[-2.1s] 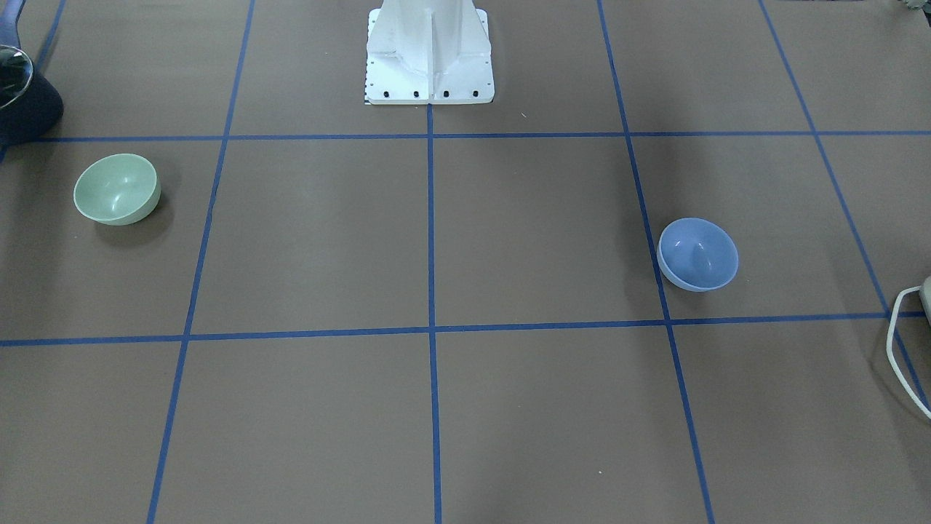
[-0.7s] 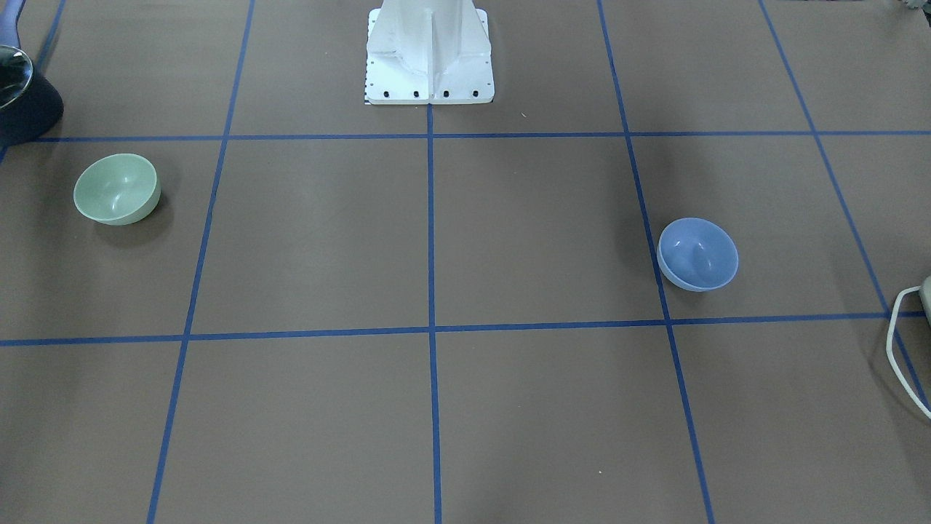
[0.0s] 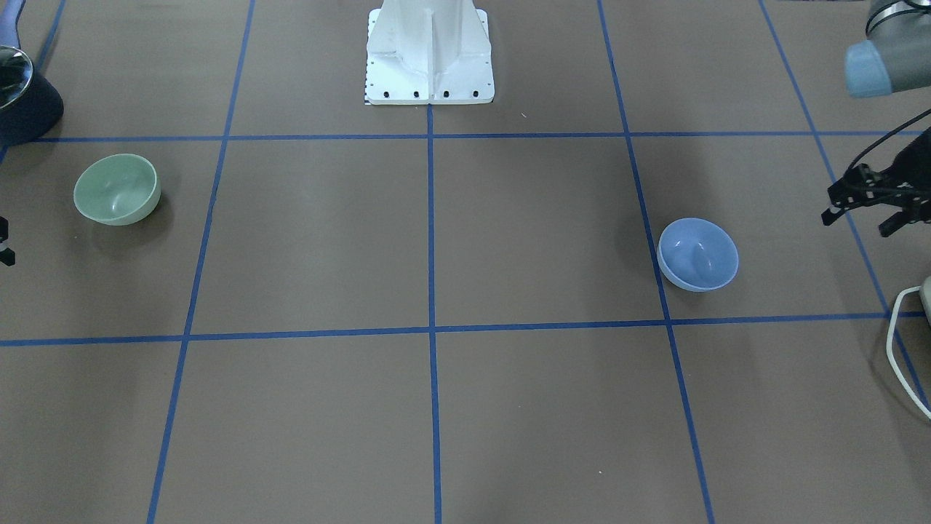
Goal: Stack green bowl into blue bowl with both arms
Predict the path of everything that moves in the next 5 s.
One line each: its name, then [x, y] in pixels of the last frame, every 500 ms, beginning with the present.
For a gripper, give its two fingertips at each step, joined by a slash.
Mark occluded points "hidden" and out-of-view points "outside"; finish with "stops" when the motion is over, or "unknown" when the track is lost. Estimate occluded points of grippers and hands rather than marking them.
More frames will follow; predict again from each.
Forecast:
blue bowl: [698, 255] [693, 253] [687, 251] [669, 249] [575, 249] [504, 247] [463, 242] [429, 237] stops
robot's left gripper: [878, 234]/[824, 223] [783, 262]/[732, 251] [748, 267]/[716, 260] [710, 260]/[708, 259] [635, 262]/[633, 262] [516, 245]/[514, 245] [469, 239]/[467, 239] [468, 240]/[465, 240] [483, 249]/[446, 245] [578, 267]/[525, 259] [783, 288]/[724, 272]
robot's right gripper: [10, 262]/outside [30, 266]/outside [32, 266]/outside [32, 266]/outside [32, 266]/outside [33, 266]/outside [34, 266]/outside [34, 266]/outside [34, 266]/outside [34, 262]/outside [38, 238]/outside

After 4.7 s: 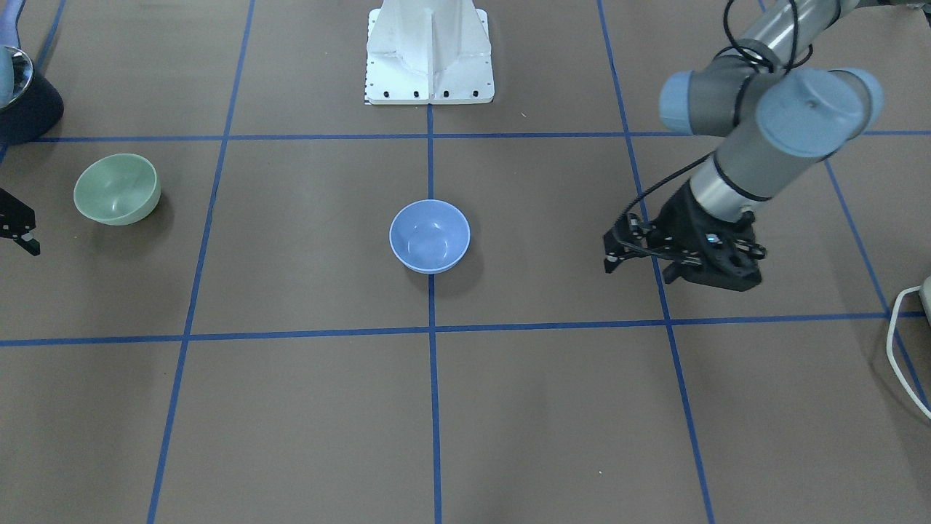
green bowl: [116, 189] [116, 189] [116, 189] [116, 189] [118, 187] [120, 183] [150, 188] [246, 214] [325, 221] [392, 213] [438, 209]
robot's left gripper: [659, 278]/[604, 268] [882, 282]/[818, 263] outside outside outside outside outside outside outside stops
robot's right gripper: [35, 253]/outside [47, 226]/outside [70, 204]/[12, 233] [81, 195]/[30, 220] [95, 203]/[62, 218] [80, 207]/[77, 209] [98, 202]/[95, 203] [189, 234]/[186, 235] [330, 221]/[327, 221] [392, 206]/[390, 206] [401, 216]/[398, 216]

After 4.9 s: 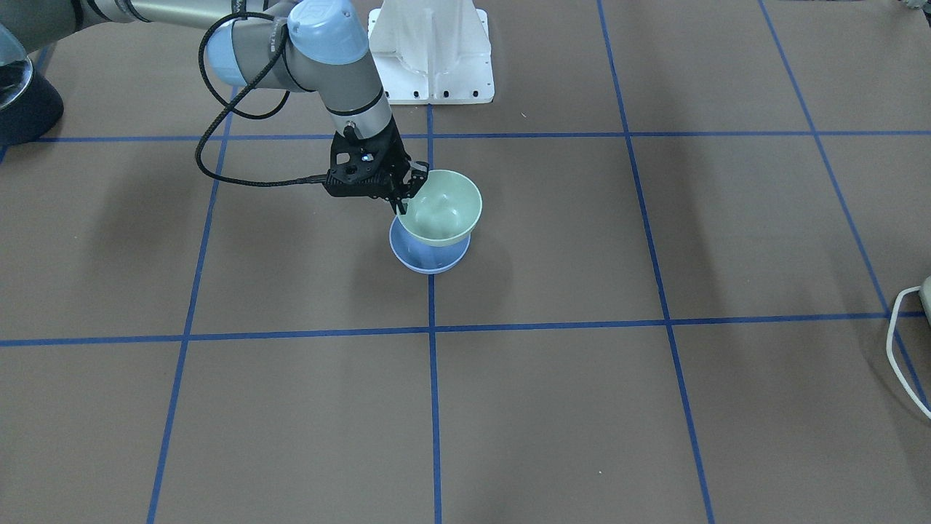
green bowl: [439, 207] [436, 213] [433, 220] [430, 226] stops
robot's right gripper: [402, 212]/[400, 213] [396, 221]/[393, 221] [391, 228]/[389, 228] [393, 230]/[390, 230] [394, 231]/[390, 231] [396, 232]/[387, 233] [402, 235]/[361, 238] [305, 278]/[243, 283] [88, 315]/[13, 323] outside outside

